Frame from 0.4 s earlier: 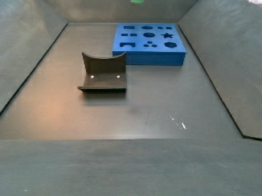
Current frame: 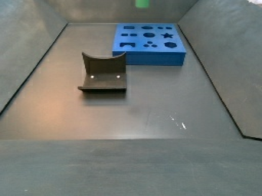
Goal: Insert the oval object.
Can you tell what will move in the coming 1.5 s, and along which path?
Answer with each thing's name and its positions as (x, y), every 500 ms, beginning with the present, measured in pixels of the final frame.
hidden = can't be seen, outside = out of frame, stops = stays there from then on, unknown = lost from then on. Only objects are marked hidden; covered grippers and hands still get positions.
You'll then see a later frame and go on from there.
green oval peg: (142, 4) (146, 12) (148, 14) (150, 14)

